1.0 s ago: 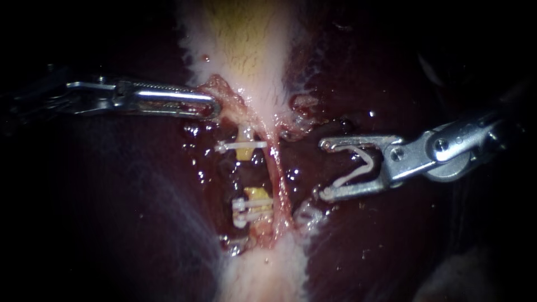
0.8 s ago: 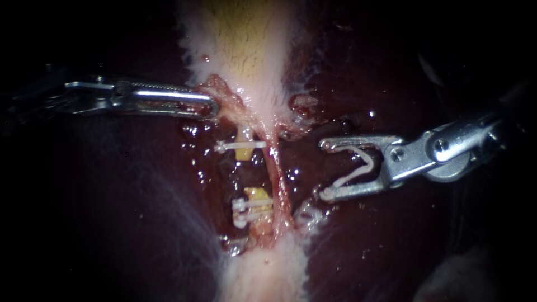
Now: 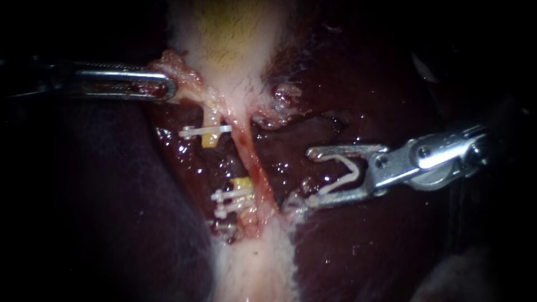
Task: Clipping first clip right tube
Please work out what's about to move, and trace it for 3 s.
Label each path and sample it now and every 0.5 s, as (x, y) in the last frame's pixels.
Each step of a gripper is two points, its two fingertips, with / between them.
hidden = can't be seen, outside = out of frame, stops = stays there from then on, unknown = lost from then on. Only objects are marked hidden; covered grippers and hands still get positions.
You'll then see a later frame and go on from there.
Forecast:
white plastic clip: (340, 174) (300, 190) (268, 204) (263, 223) (260, 236) (261, 232) (260, 226)
right gripper: (307, 153)/(306, 202) (271, 171)/(268, 218) (244, 183)/(238, 231) (236, 202)/(232, 250) (229, 216)/(226, 265) (228, 219)/(227, 254) (225, 225)/(227, 238)

